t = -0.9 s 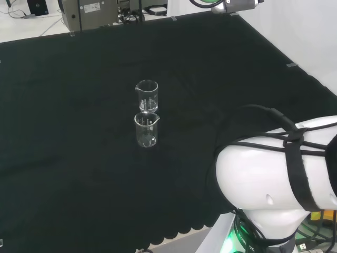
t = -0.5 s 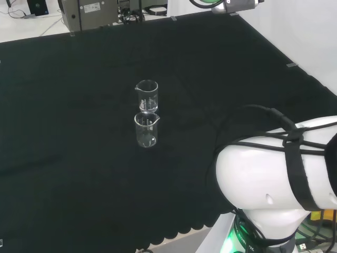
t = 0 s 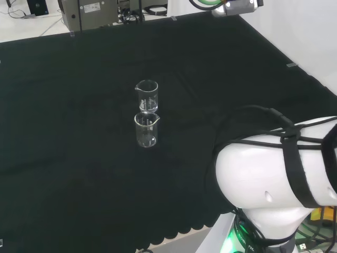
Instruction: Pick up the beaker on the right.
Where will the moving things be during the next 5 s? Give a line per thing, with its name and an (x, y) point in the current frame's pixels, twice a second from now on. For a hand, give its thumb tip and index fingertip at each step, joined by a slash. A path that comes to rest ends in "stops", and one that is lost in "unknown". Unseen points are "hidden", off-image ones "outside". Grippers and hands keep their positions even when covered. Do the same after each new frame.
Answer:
white and black robot hand: outside outside outside (162, 52)/(169, 33) (159, 62)/(165, 42) (157, 72)/(161, 52) (149, 85)/(151, 61) (149, 93)/(147, 68) (147, 99)/(145, 74) (145, 103)/(143, 78) (144, 101)/(142, 77)

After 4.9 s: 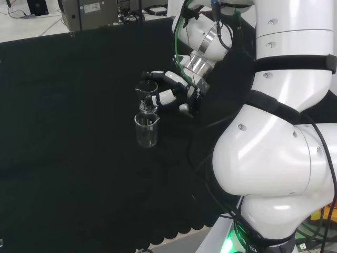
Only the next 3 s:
clear glass beaker with liquid: (147, 96) (147, 96) (147, 97) (147, 97) (146, 98) (151, 88) (155, 79)
white and black robot hand: (144, 101)/(142, 77) (144, 102)/(141, 79) (143, 102)/(140, 81) (141, 103)/(138, 85) (140, 104)/(137, 88) (142, 96)/(142, 79) (145, 87)/(147, 69)

